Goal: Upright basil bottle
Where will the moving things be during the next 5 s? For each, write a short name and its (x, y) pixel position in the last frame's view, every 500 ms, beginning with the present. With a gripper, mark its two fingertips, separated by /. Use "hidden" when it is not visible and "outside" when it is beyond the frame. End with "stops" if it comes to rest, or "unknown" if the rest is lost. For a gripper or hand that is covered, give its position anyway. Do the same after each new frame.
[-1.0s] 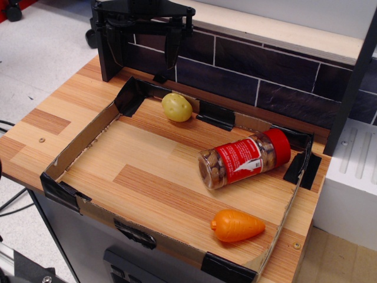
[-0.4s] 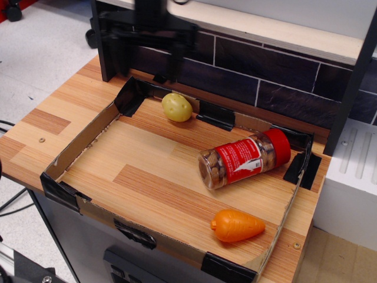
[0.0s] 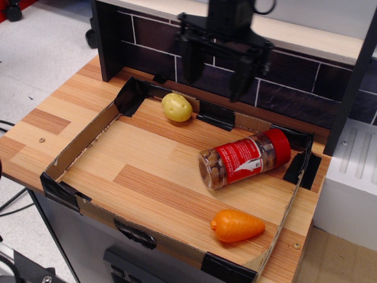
red-capped basil bottle: (244, 159) (244, 159) (244, 159) (245, 161) (246, 167) (247, 164) (249, 154) (233, 130) (190, 130) (180, 129) (161, 139)
black robot gripper: (191, 83)/(235, 101) (231, 102)/(269, 124) (246, 117)/(284, 140) (249, 134)/(287, 157) (249, 141)/(285, 169) (251, 139)/(286, 169) (254, 123)/(290, 154) (234, 97)/(268, 126) (188, 96)/(221, 123) (166, 94)/(201, 118) (143, 90)/(187, 116)

